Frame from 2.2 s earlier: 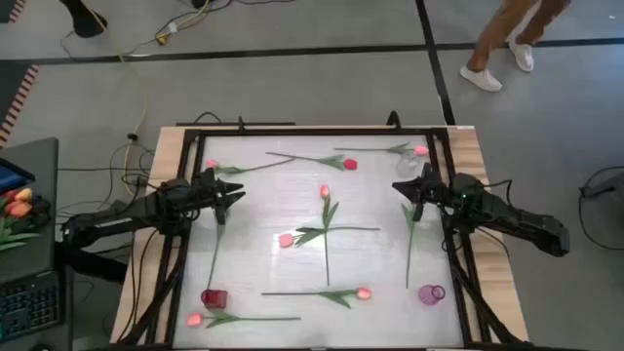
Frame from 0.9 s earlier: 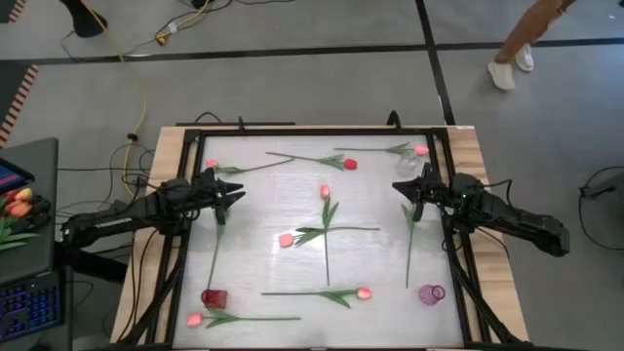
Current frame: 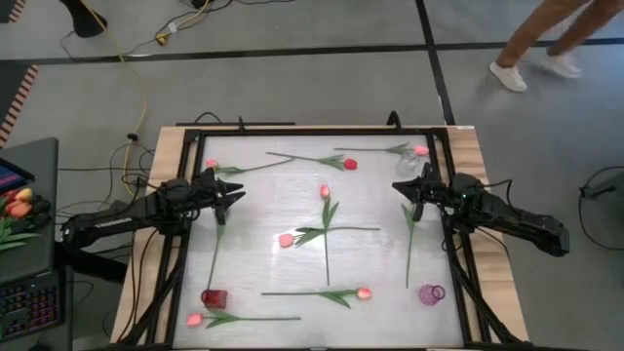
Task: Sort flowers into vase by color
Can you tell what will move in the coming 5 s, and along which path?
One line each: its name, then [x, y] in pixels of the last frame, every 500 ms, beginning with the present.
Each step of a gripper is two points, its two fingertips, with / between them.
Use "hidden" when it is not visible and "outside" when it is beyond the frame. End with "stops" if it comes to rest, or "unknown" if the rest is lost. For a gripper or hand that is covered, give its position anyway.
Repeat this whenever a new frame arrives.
robot's left gripper: [244, 187]/[246, 193] [244, 190]/[246, 194] [245, 191]/[246, 196] [241, 184]/[242, 190] [247, 179]/[249, 186] [273, 188]/[274, 195] [305, 211]/[304, 219] [330, 217]/[329, 232] [341, 225]/[339, 240] [335, 222]/[334, 235] [333, 228]/[333, 229]
robot's right gripper: [392, 185]/[392, 183] [392, 185]/[392, 183] [392, 183]/[393, 182] [396, 180]/[396, 178] [383, 182]/[384, 179] [365, 205]/[365, 201] [362, 230]/[361, 225] [362, 236]/[361, 220] [369, 235]/[368, 219] stops

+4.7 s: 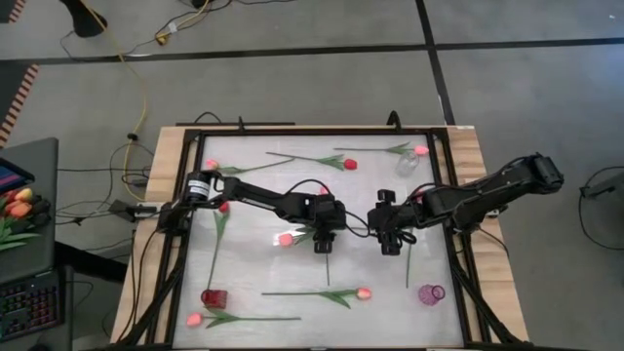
pink tulip with green stem: [327, 234] [323, 229] [307, 221] [277, 213] [270, 209] [278, 209] [292, 207] [297, 204] [297, 203] [297, 197] [298, 191]
robot's left gripper: [335, 224]/[334, 234] [332, 226]/[332, 226] [313, 215]/[313, 215] [275, 220]/[275, 220] [269, 215]/[269, 215] [294, 212]/[294, 212] [309, 209]/[309, 209] [314, 209]/[314, 209] [314, 209]/[314, 209] [312, 211]/[305, 215] [282, 236]/[278, 250]
robot's right gripper: [369, 234]/[369, 218] [369, 234]/[369, 218] [368, 228]/[369, 213] [364, 228]/[364, 213] [339, 230]/[341, 215] [321, 232]/[323, 217] [318, 234]/[318, 219] [318, 231]/[319, 217] [318, 221]/[318, 220] [317, 213]/[317, 213] [313, 207]/[313, 206]

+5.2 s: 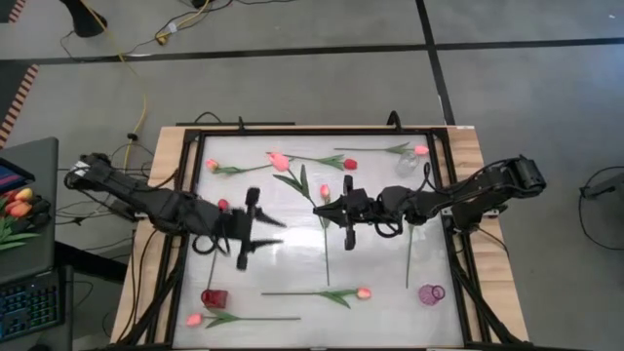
pink tulip with green stem: [298, 190] [297, 191] [296, 191] [296, 194] [295, 196] [296, 175] [318, 160] [368, 131] [393, 128] [390, 124] [387, 117]
robot's left gripper: [287, 225]/[285, 238] [302, 200]/[301, 217] [323, 203]/[320, 225] [322, 206]/[322, 213] [322, 206]/[322, 206] [321, 182]/[321, 182] [342, 164]/[342, 164] [390, 140]/[390, 140] [413, 137]/[413, 137] [411, 129]/[411, 129] [408, 122]/[408, 122]
robot's right gripper: [313, 211]/[313, 210] [313, 212]/[313, 211] [313, 213]/[313, 212] [313, 214]/[313, 213] [313, 220]/[313, 214] [332, 215]/[333, 196] [363, 198]/[368, 180] [386, 197]/[391, 181] [402, 189]/[408, 174] [411, 184]/[416, 169] [411, 181]/[417, 166]

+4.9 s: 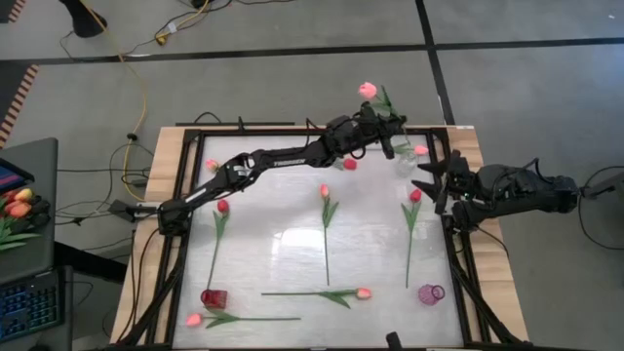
pink tulip with green stem: [386, 116] [391, 122] [391, 123] [390, 121] [389, 124] [388, 129] [389, 133] [390, 137] stops
robot's left gripper: [408, 119]/[408, 119] [409, 128]/[409, 128] [410, 128]/[410, 128] [408, 126]/[408, 126] [408, 125]/[408, 125] [407, 131]/[407, 131] [407, 132]/[407, 132] [407, 135]/[409, 138] [408, 146]/[409, 149] [403, 145]/[406, 153] [393, 148]/[395, 158]

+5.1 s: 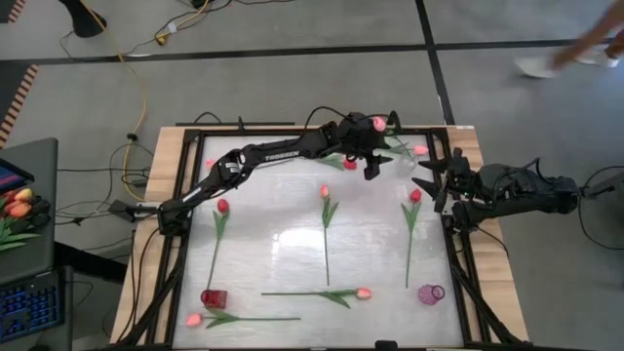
robot's left gripper: [390, 149]/[392, 159] [379, 154]/[379, 165] [369, 160]/[368, 170] [357, 170]/[354, 181] [360, 172]/[355, 182] [352, 175]/[345, 185] [342, 163]/[336, 175] [324, 138]/[321, 150] [300, 135]/[301, 139] [287, 136]/[287, 136] [287, 137]/[287, 137]
robot's right gripper: [411, 180]/[418, 164] [411, 180]/[418, 164] [410, 180]/[417, 163] [411, 179]/[418, 162] [411, 178]/[418, 162] [405, 179]/[413, 163] [391, 172]/[400, 159] [379, 161]/[379, 160] [373, 158]/[373, 158] [374, 142]/[374, 142] [384, 132]/[384, 132]

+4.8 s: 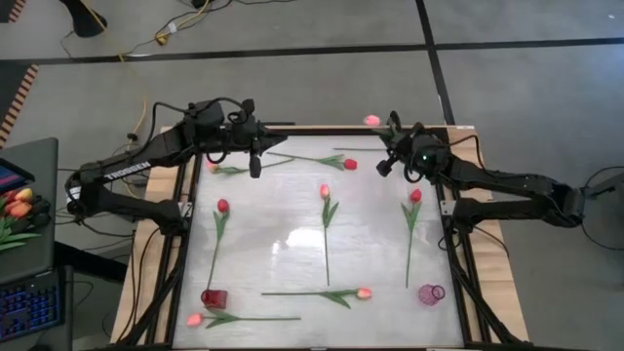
robot's left gripper: [287, 137]/[287, 137] [287, 137]/[287, 137] [287, 137]/[287, 137] [286, 139]/[286, 139] [280, 176]/[280, 177] [268, 223]/[268, 223] [267, 288]/[267, 289] [258, 318]/[258, 319] [253, 313]/[253, 323] [252, 311]/[251, 324] [247, 312]/[246, 323]
robot's right gripper: [380, 135]/[380, 135] [394, 126]/[394, 126] [406, 126]/[407, 126] [397, 148]/[397, 148] [383, 193]/[383, 192] [368, 220]/[368, 219] [361, 230]/[361, 229] [363, 242]/[363, 241] stops

